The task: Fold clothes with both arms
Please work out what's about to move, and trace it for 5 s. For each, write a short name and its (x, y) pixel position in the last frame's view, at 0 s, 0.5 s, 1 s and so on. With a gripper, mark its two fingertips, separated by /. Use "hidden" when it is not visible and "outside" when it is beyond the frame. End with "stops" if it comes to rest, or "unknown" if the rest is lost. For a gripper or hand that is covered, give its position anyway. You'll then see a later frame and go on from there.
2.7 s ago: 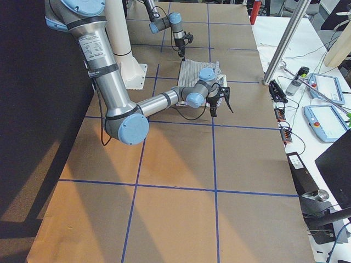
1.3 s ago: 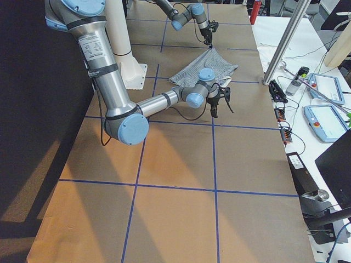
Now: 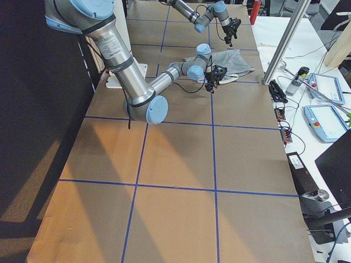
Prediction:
striped shirt: (219, 66) (219, 66) (220, 66) (220, 66) (220, 67) (218, 71) (211, 80) (208, 82) stops
robot's left gripper: (235, 40)/(231, 47) (235, 40)/(230, 47) (234, 40)/(230, 47) (234, 41)/(230, 48) (234, 42)/(229, 48) (232, 44)/(228, 50) (231, 45)/(227, 51) stops
robot's right gripper: (218, 85)/(213, 93) (221, 82)/(216, 88) (220, 81)/(215, 86) (219, 82)/(217, 83) (217, 81)/(217, 81) (206, 88)/(206, 89) (197, 95)/(196, 95) (195, 98)/(195, 98) (195, 92)/(190, 98) (184, 84)/(179, 93) (174, 84)/(172, 91)

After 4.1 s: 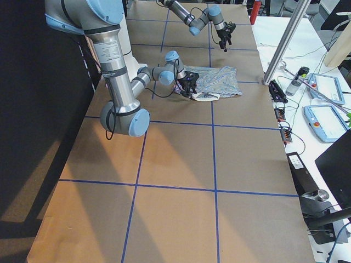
robot's right gripper: (193, 89)/(188, 96) (180, 84)/(176, 93) (173, 84)/(172, 90) (174, 84)/(175, 88) (175, 85)/(176, 88) (175, 83)/(178, 86) (175, 84)/(177, 86) (174, 85)/(176, 87) (175, 86)/(176, 87) stops

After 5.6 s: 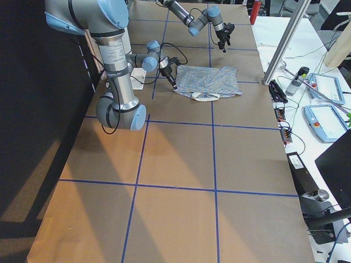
robot's right gripper: (175, 88)/(177, 89) (175, 84)/(178, 88) (176, 86)/(178, 89) (177, 86)/(178, 88) (178, 87)/(178, 87) (179, 86)/(179, 86) (176, 93)/(176, 93) (171, 96)/(171, 98) (177, 89)/(178, 95) (185, 90)/(186, 93) (187, 89)/(188, 93)

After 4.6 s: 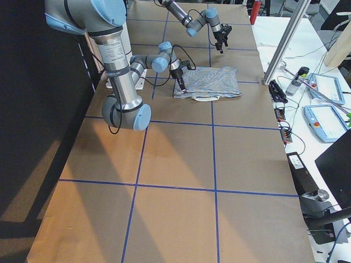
robot's left gripper: (226, 48)/(222, 54) (226, 48)/(221, 54) (226, 48)/(221, 54) (226, 48)/(221, 54) (226, 48)/(221, 54) (226, 48)/(221, 54) (227, 47)/(222, 53) (227, 47)/(222, 53) (226, 47)/(221, 53) (222, 49)/(218, 54) (206, 50)/(204, 53)
robot's right gripper: (186, 90)/(187, 93) (187, 90)/(188, 93) (189, 92)/(189, 92) (189, 93)/(189, 93) (188, 96)/(188, 97) (195, 91)/(196, 98) (207, 88)/(208, 95) (209, 91)/(211, 99) (213, 98)/(215, 105) (212, 95)/(214, 103) (202, 85)/(202, 97)

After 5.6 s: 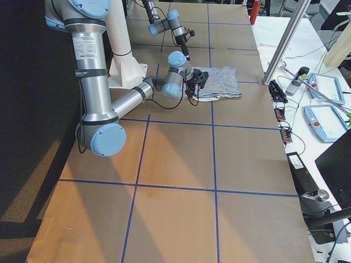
robot's left gripper: (188, 60)/(189, 61) (181, 66)/(183, 67) (180, 66)/(181, 68) (179, 66)/(180, 69) (177, 67)/(178, 70) (177, 69)/(177, 69) (178, 68)/(178, 69) (180, 68)/(180, 68) stops
robot's right gripper: (201, 83)/(196, 96) (202, 83)/(196, 96) (202, 84)/(196, 97) (201, 85)/(195, 98) (201, 85)/(195, 98) (201, 85)/(195, 98) (198, 85)/(192, 97) (191, 90)/(184, 97) (185, 88)/(179, 94) (185, 88)/(179, 93) (181, 90)/(176, 94)

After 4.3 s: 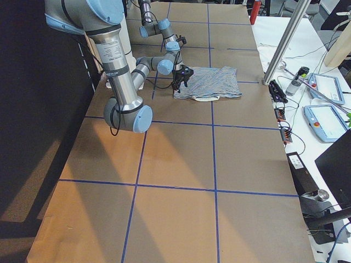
striped shirt: (207, 83) (207, 83) (207, 83) (207, 83) (207, 83) (206, 82) (205, 80) (200, 78) (185, 76) stops
robot's left gripper: (182, 67)/(182, 68) (182, 67)/(182, 67) (182, 67)/(182, 67) (182, 67)/(182, 67) (182, 67)/(182, 68) (182, 68)/(182, 68) (181, 66)/(181, 66) (174, 51)/(174, 51) (167, 38)/(167, 38) (182, 48)/(182, 48) (195, 54)/(195, 54)
robot's right gripper: (186, 87)/(180, 93) (183, 89)/(177, 94) (180, 90)/(175, 94) (180, 90)/(176, 93) (181, 89)/(177, 91) (179, 88)/(178, 88) (179, 86)/(178, 87) (174, 70)/(173, 71) (165, 60)/(164, 61) (173, 68)/(172, 68) (186, 76)/(186, 77)

